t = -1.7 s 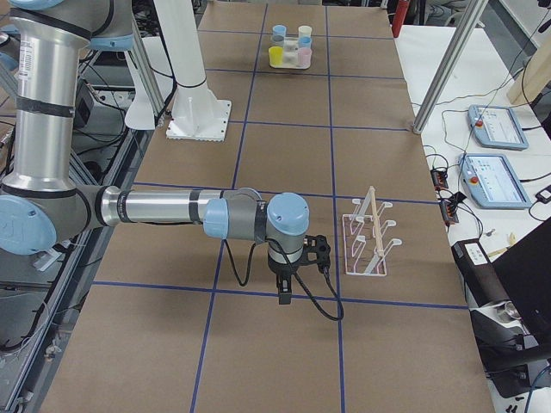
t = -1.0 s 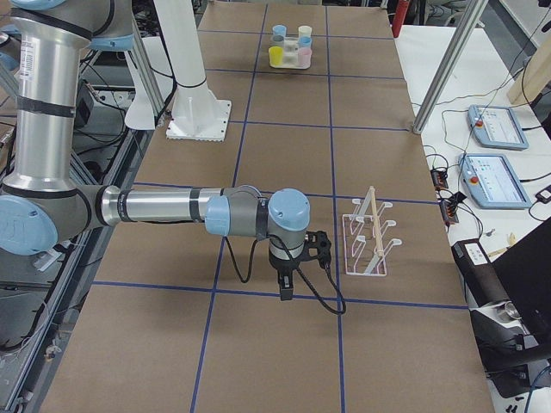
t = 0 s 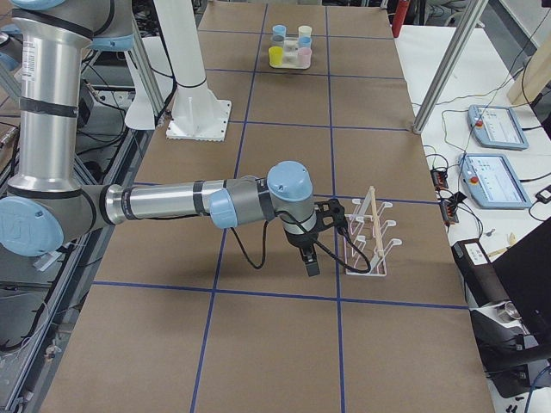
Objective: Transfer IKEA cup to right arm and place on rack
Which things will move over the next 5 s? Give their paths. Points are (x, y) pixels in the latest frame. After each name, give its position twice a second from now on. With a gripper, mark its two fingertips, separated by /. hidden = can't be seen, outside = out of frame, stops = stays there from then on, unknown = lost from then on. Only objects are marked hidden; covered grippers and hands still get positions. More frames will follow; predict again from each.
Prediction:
white cup: (305, 33) (305, 33) (305, 33) (305, 33) (305, 33) (305, 33) (305, 33) (305, 33) (310, 27) (316, 20) (316, 22)
robot's left gripper: outside outside outside (316, 3)/(308, 11) (313, 13)/(305, 21) (316, 21)/(308, 28) (313, 27)/(308, 32) (309, 30)/(309, 31) (309, 28)/(309, 28) (322, 10)/(322, 10) outside
robot's right gripper: (304, 243)/(313, 271) (306, 231)/(314, 259) (304, 207)/(310, 234) (298, 194)/(302, 218) (298, 189)/(302, 212) (298, 188)/(302, 212) (297, 188)/(301, 212) (297, 189)/(301, 212) (298, 186)/(303, 210) (306, 169)/(314, 192) (314, 149)/(326, 169)

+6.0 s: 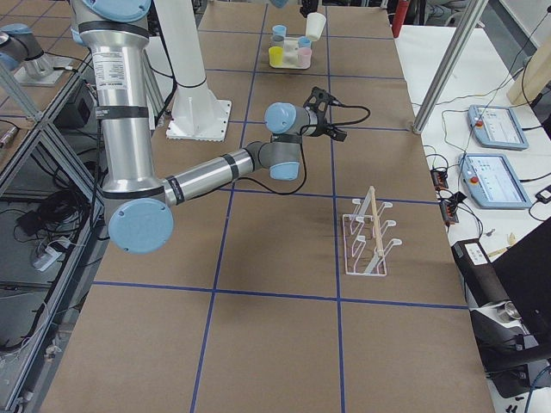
white cup: (315, 27) (315, 49) (315, 56) (312, 59) (309, 61) (305, 62) (301, 63) stops
robot's left gripper: (313, 27)/(313, 26) (311, 49)/(311, 49) (310, 56)/(311, 56) (308, 58)/(308, 58) (303, 61)/(303, 61) (297, 64)/(297, 64) stops
robot's right gripper: (325, 121)/(344, 133) (321, 99)/(341, 105) (305, 89)/(324, 91) (297, 85)/(315, 85) (292, 77)/(310, 77) stops

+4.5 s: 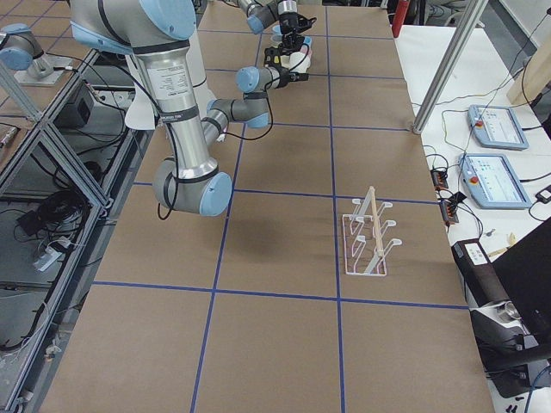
white cup: (300, 64) (300, 64) (300, 64) (300, 64) (300, 65) (300, 65) (300, 65) (302, 67) (303, 69) (316, 81) (341, 104)
robot's left gripper: (294, 66)/(294, 65) (294, 66)/(294, 65) (294, 66)/(294, 65) (294, 65)/(294, 65) (294, 65)/(294, 65) (294, 65)/(294, 65) (291, 64)/(294, 62) (285, 61)/(298, 55) (288, 54)/(300, 48) stops
robot's right gripper: (292, 76)/(307, 76) (290, 75)/(307, 75) (294, 75)/(308, 76) (295, 76)/(308, 76) (293, 74)/(308, 75) (294, 76)/(307, 76) (296, 77)/(308, 77) (296, 78)/(308, 78) (293, 80)/(306, 81) (308, 87)/(321, 88) (331, 112)/(343, 113)

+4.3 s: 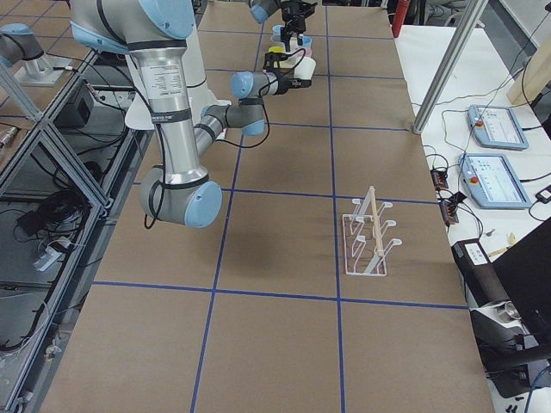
white cup: (304, 71) (329, 93) (354, 115) (377, 139) (389, 170) (399, 197) (398, 209) (397, 216) (396, 218) (395, 219) (394, 223)
robot's right gripper: (298, 82)/(310, 83) (320, 98)/(332, 99) (345, 124)/(358, 124) (369, 152)/(387, 144) (394, 183)/(412, 168) (400, 205)/(416, 191) (399, 214)/(414, 200) (398, 222)/(413, 209) stops

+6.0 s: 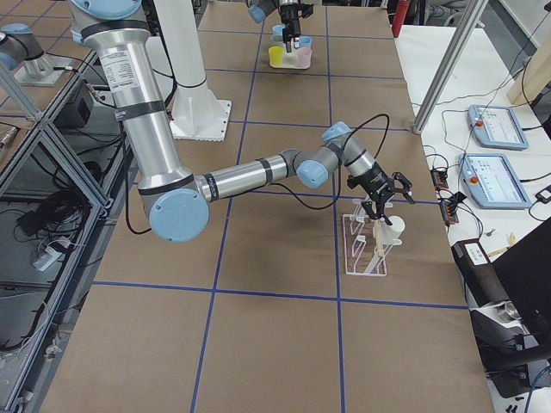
robot's left gripper: (290, 53)/(297, 49) (290, 53)/(297, 49) (294, 46)/(298, 42) (304, 31)/(301, 34) (313, 20)/(308, 24) (318, 18)/(314, 20) (320, 21)/(315, 22) (316, 26)/(308, 33) (312, 31)/(305, 38) stops
robot's right gripper: (392, 224)/(412, 205) (393, 209)/(413, 189) (381, 190)/(406, 173) (359, 173)/(385, 169) (350, 162)/(374, 164) (348, 161)/(372, 164) (343, 158)/(365, 165) (336, 149)/(356, 159) stops

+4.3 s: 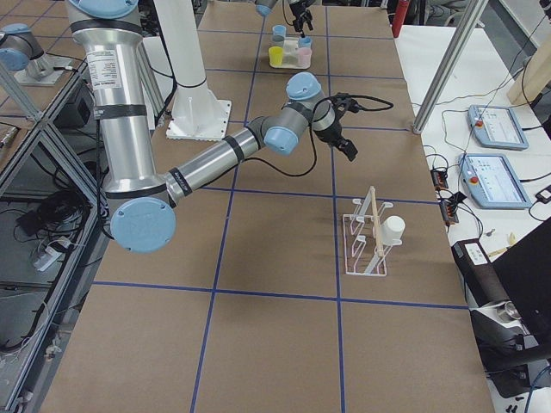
light blue cup: (305, 44) (305, 44) (305, 44) (305, 44) (305, 44) (305, 44) (304, 43) (304, 39) (309, 24) (310, 27) (311, 30)
robot's left gripper: (312, 31)/(304, 38) (313, 32)/(308, 38) (312, 34)/(309, 38) (312, 34)/(309, 38) (312, 35)/(309, 39) (311, 38)/(308, 41) (309, 40)/(309, 40) (308, 35)/(308, 35) (313, 18)/(313, 18) (312, 11)/(312, 11) (311, 24)/(311, 23)
robot's right gripper: (334, 147)/(352, 159) (334, 147)/(352, 159) (333, 148)/(352, 160) (333, 149)/(352, 161) (333, 149)/(352, 161) (333, 150)/(352, 163) (333, 150)/(352, 162) (334, 147)/(352, 159) (330, 130)/(350, 141) (328, 108)/(347, 117) (317, 77)/(335, 83)

